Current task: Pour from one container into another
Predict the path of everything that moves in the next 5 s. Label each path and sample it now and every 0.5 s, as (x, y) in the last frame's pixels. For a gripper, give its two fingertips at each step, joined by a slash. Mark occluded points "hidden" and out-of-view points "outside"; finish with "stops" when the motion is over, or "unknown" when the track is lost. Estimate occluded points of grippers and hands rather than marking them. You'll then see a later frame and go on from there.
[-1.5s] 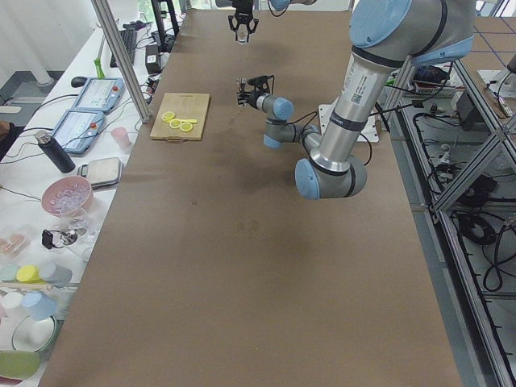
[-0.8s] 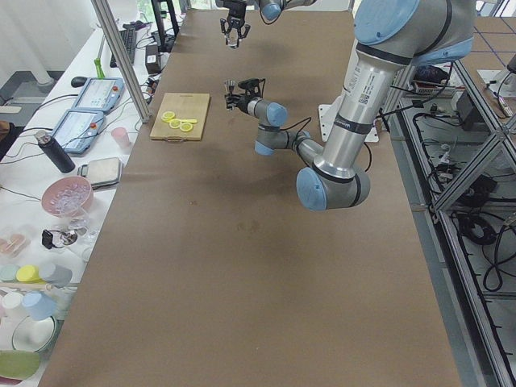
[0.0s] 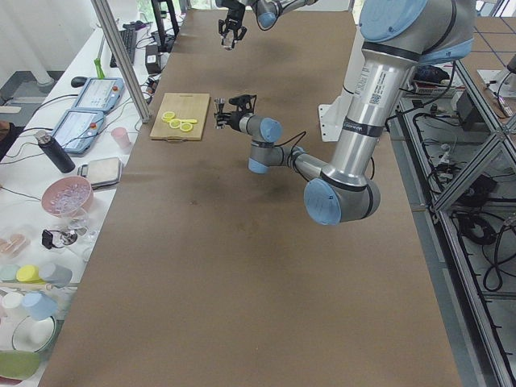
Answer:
steel jigger: (219, 114) (217, 123) (214, 132) (211, 141) (205, 144) (201, 155) (200, 164) (201, 170) (205, 174) (207, 177) (209, 181)
small clear glass: (229, 42) (232, 45) (235, 49) (238, 52) (239, 59) (242, 66) (243, 69) (243, 71) (242, 72) stops
robot's left gripper: (215, 120)/(219, 119) (218, 131)/(222, 130) (215, 141)/(219, 139) (208, 144)/(211, 142) (201, 147)/(204, 144) (198, 158)/(200, 155) (198, 168)/(199, 165) (197, 175)/(198, 171) (202, 179)/(202, 175) (205, 185)/(205, 181) (206, 188)/(205, 184)
robot's right gripper: (233, 51)/(225, 48) (236, 52)/(228, 49) (239, 56)/(232, 53) (242, 61)/(235, 59) (242, 67)/(234, 66) (246, 74)/(238, 73) (248, 76)/(240, 75) (247, 78)/(240, 77) (245, 79)/(238, 78) stops

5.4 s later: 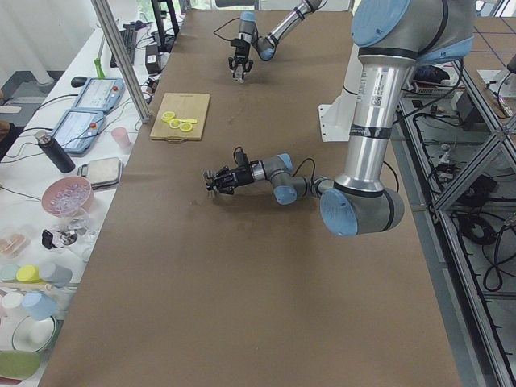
robot's left gripper: (207, 189)/(207, 185) (209, 190)/(208, 186) (209, 190)/(208, 184) (212, 193)/(210, 178) (220, 190)/(218, 173) (230, 179)/(229, 161) (224, 165)/(227, 151) (193, 172)/(205, 161) (182, 213)/(193, 193) (199, 240)/(204, 215) (217, 273)/(222, 244)
robot's right gripper: (243, 82)/(235, 80) (244, 82)/(235, 80) (246, 81)/(233, 79) (247, 80)/(233, 78) (246, 79)/(232, 76) (243, 75)/(229, 72) (239, 68)/(224, 65) (228, 58)/(215, 54) (224, 54)/(214, 49) (221, 44)/(216, 37) (223, 33)/(221, 24)

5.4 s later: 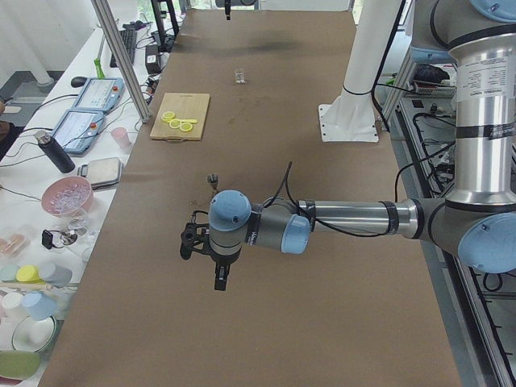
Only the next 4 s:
robot's right gripper: (229, 24)/(230, 16) (247, 15)/(248, 8) (258, 11)/(260, 4) stops

